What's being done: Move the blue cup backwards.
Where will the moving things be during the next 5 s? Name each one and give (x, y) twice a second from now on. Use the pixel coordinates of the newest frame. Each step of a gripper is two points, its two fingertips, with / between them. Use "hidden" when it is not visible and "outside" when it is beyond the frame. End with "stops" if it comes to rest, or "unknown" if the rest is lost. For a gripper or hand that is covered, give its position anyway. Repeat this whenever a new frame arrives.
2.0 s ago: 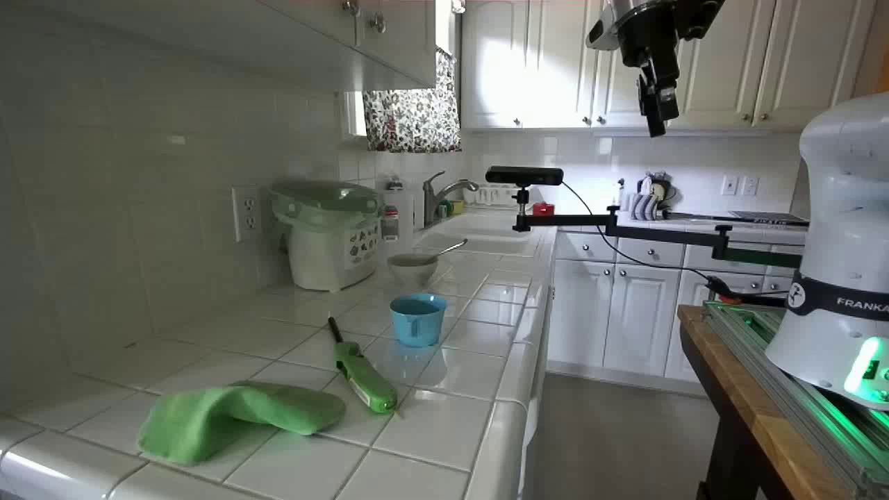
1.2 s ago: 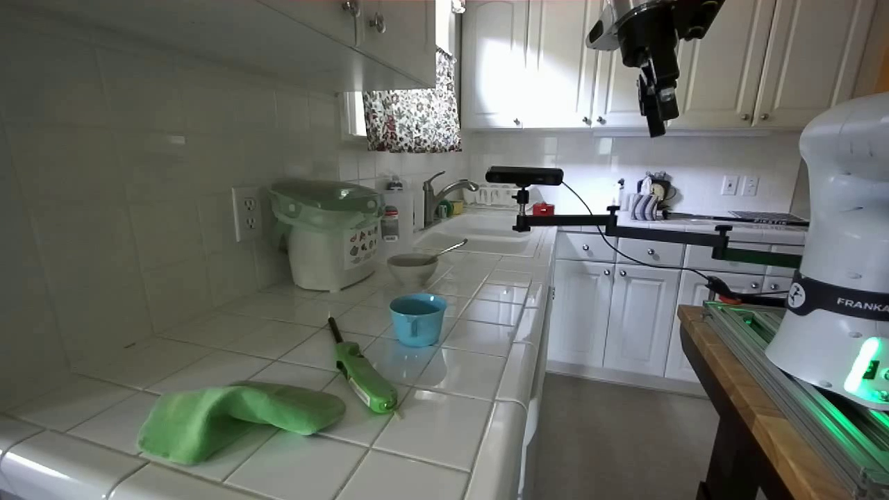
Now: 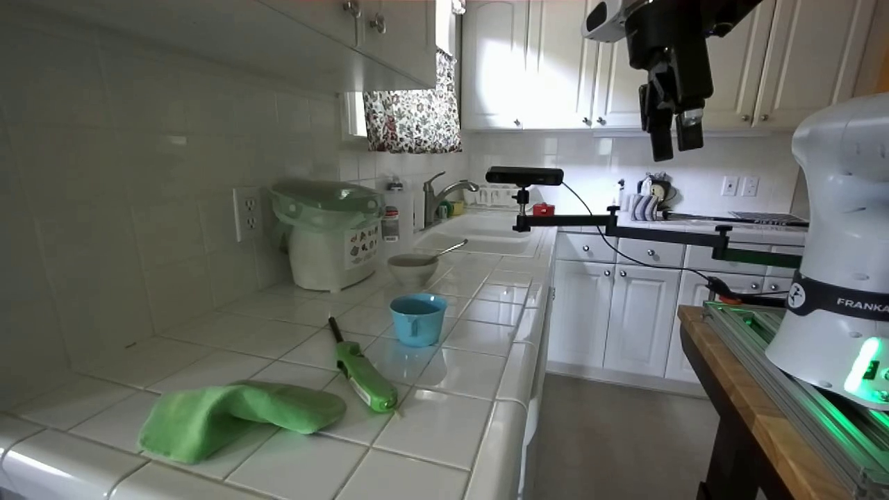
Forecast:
gripper: (661, 159)/(687, 149) (658, 159)/(681, 148) (636, 178)/(657, 176) (590, 219)/(608, 226) (576, 256)/(596, 271) (575, 256)/(596, 271) (564, 264)/(588, 282) (528, 303)/(557, 337) (525, 301)/(551, 334) (515, 292)/(514, 314) (499, 271)/(491, 285)

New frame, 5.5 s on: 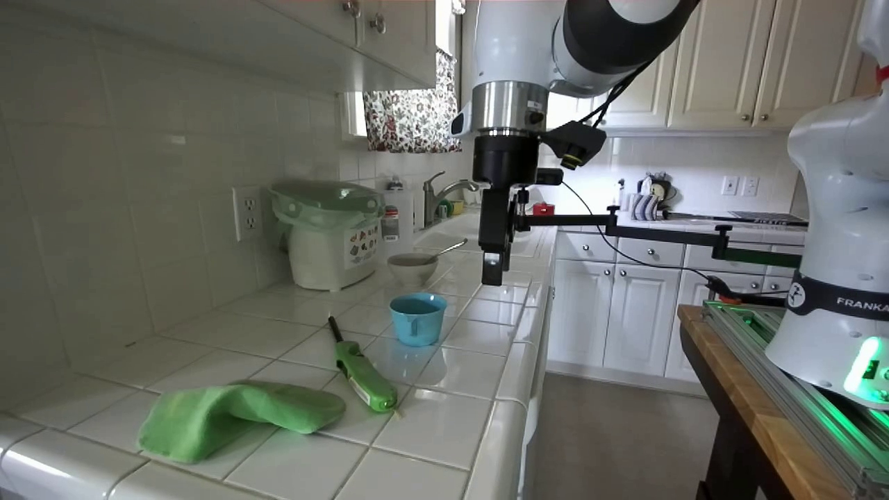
gripper: (499, 270)/(491, 284) (488, 267)/(478, 275) (460, 261)/(452, 268) (451, 279)/(447, 296) (447, 283)/(443, 301) (437, 277)/(433, 295) (423, 288)/(427, 308) (430, 299)/(443, 318) (433, 302)/(449, 321) (434, 311)/(446, 322) (433, 318)/(435, 320)

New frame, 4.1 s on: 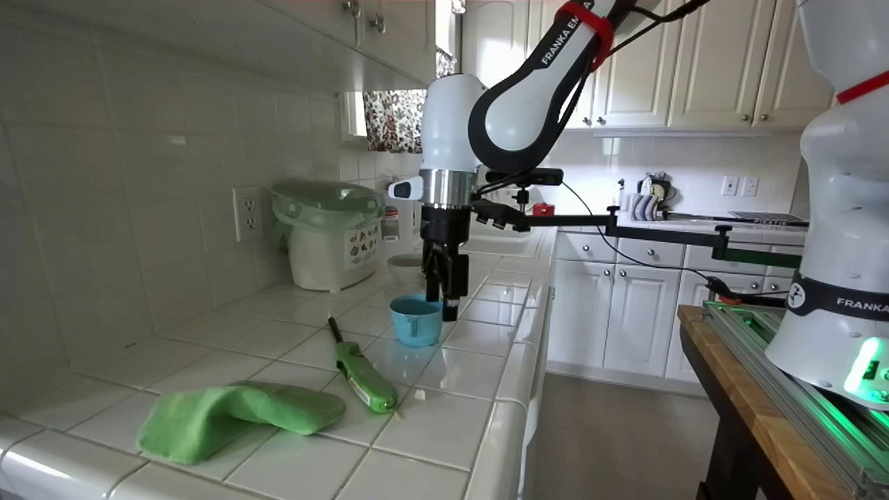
blue cup: (418, 319) (417, 317) (416, 315) (402, 301) (375, 292) (358, 277) (345, 280) (329, 282) (312, 286) (299, 294) (294, 300)
gripper: (432, 302)/(449, 320) (436, 315)/(444, 323) (431, 315)/(432, 317) (411, 292)/(411, 293) (385, 284)/(386, 285) (366, 269)/(367, 270) (357, 276)/(358, 277) (338, 275)/(339, 276) (320, 280)/(321, 282) (308, 289)/(309, 291) (304, 293)/(304, 295)

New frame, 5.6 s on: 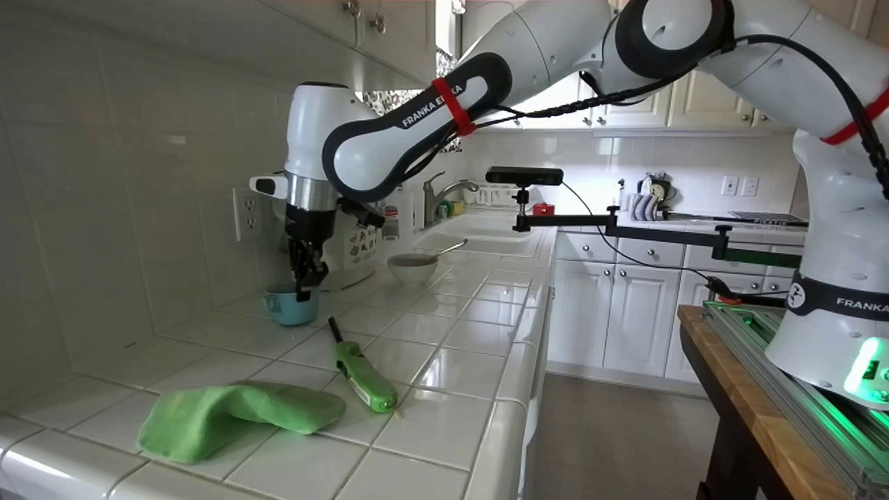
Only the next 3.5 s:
gripper: (302, 298)/(303, 299) (292, 286)/(303, 302) (291, 265)/(309, 290) (321, 271)/(341, 296) (375, 255)/(402, 278) (443, 230)/(473, 246) (513, 192)/(543, 196) (559, 156)/(596, 157)

